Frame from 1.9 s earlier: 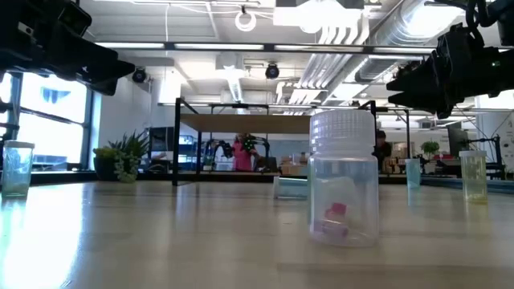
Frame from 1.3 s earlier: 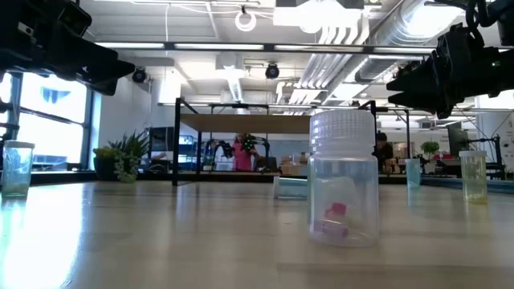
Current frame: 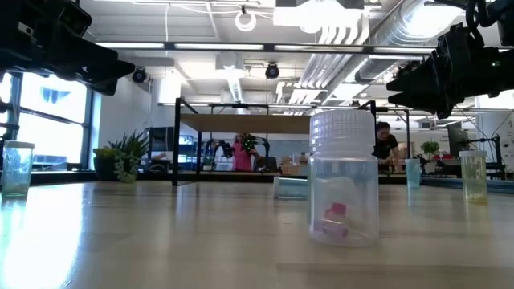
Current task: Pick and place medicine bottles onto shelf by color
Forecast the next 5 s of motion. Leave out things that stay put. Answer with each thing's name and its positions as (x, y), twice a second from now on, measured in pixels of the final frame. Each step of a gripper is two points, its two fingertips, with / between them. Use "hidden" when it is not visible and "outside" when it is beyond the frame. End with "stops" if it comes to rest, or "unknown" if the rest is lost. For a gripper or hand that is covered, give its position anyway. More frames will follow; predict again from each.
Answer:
robot's left gripper: (133, 68)/(118, 57) (134, 67)/(118, 56) (134, 65)/(118, 53) (135, 99)/(128, 88) (135, 110)/(128, 98) (145, 68)/(138, 51) (122, 47)/(116, 27) (89, 62)/(79, 43) (64, 96)/(58, 83) (47, 116)/(46, 110) (27, 127)/(24, 126)

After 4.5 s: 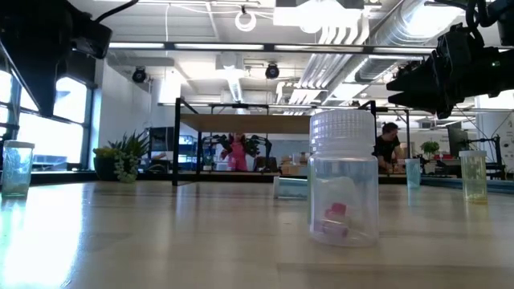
blue vial with white cap: (18, 169) (18, 169) (18, 169) (18, 169) (57, 139) (105, 102) (154, 65) (187, 55) (203, 72) (208, 90) (209, 104)
robot's left gripper: (47, 116)/(46, 110) (27, 127)/(24, 126) (23, 138)/(18, 141) (19, 148)/(13, 153) (18, 151)/(13, 154) (38, 134)/(33, 134) (150, 61)/(151, 56) (183, 49)/(188, 47) (200, 69)/(204, 68) (203, 84)/(207, 84) (205, 104)/(209, 104)

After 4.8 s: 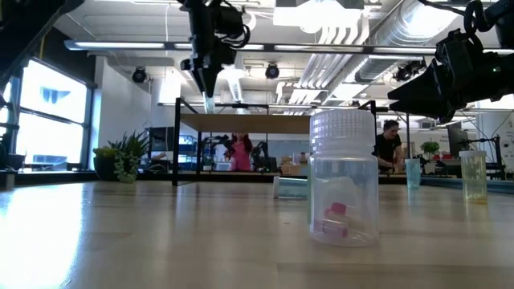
blue vial with white cap: (209, 101) (210, 109) stops
robot's left gripper: (204, 97)/(208, 97) (206, 105)/(209, 105) (205, 104)/(210, 105) (206, 104)/(212, 105) (209, 98)/(214, 99) (226, 71)/(231, 68) (249, 48)/(252, 41) (262, 49)/(262, 39) (274, 61)/(272, 49) (267, 63)/(262, 47) (246, 49)/(241, 35)

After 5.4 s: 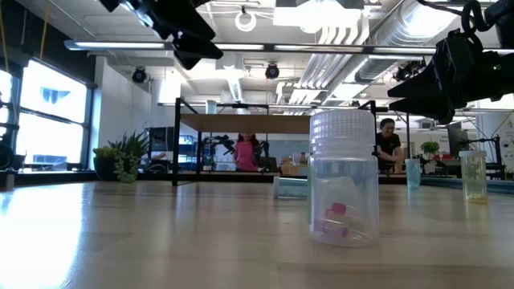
yellow vial with white cap: (474, 177) (474, 177) (474, 177) (474, 177) (474, 177) (474, 177) (474, 177) (474, 177) (464, 169) (401, 123) (342, 75)
robot's left gripper: (220, 55)/(214, 39) (197, 59)/(187, 41) (180, 42)/(172, 24) (180, 40)/(171, 23) (180, 42)/(171, 25) (178, 45)/(169, 28) stops
robot's right gripper: (387, 96)/(389, 108) (385, 67)/(385, 82) (393, 20)/(389, 40) (416, 61)/(423, 79) (449, 108)/(462, 118) (462, 142)/(479, 144) (469, 172)/(486, 167) (470, 172)/(484, 168) (471, 166)/(478, 164) (396, 115)/(402, 117) (328, 61)/(333, 65)

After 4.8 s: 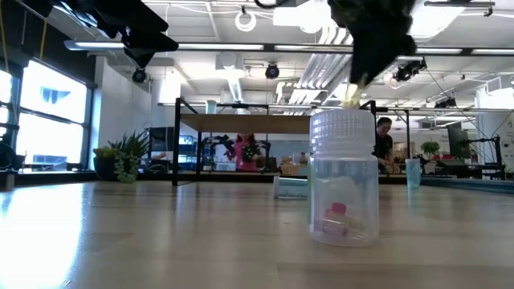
yellow vial with white cap: (354, 90) (323, 53) (326, 76) (329, 100) (329, 108) (328, 113) stops
robot's left gripper: (177, 46)/(168, 30) (181, 49)/(174, 35) (183, 50)/(177, 35) (183, 50)/(177, 35) (183, 50)/(177, 35) (181, 52)/(175, 38) (181, 52)/(175, 38) (181, 52)/(175, 38) (181, 53)/(175, 39) (175, 61)/(169, 48) (173, 65)/(167, 52)
robot's right gripper: (352, 83)/(357, 87) (322, 46)/(328, 50) (336, 55)/(342, 57) (328, 95)/(334, 96) (326, 106)/(331, 106) (325, 111)/(330, 111) (323, 111)/(331, 111) (320, 104)/(328, 104) (324, 89)/(332, 89) (329, 72)/(334, 72) (321, 48)/(325, 49)

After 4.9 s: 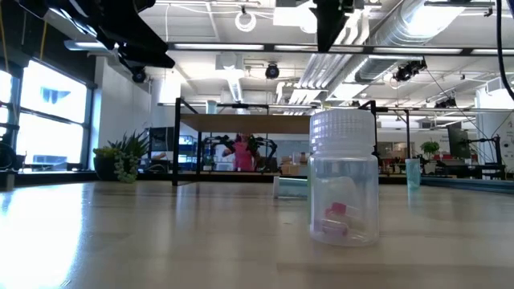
robot's left gripper: (174, 64)/(167, 51) (171, 68)/(165, 55) (166, 82)/(159, 68) (153, 80)/(140, 60) (149, 20)/outside outside outside outside outside outside outside
robot's right gripper: (321, 53)/(325, 53) (333, 55)/(335, 54) (373, 101)/(375, 93) (378, 97)/(383, 89) (357, 90)/(365, 83) (356, 91)/(364, 84) (356, 91)/(364, 84) (355, 91)/(362, 84) (353, 91)/(361, 84) (350, 91)/(357, 84) (346, 92)/(352, 84)

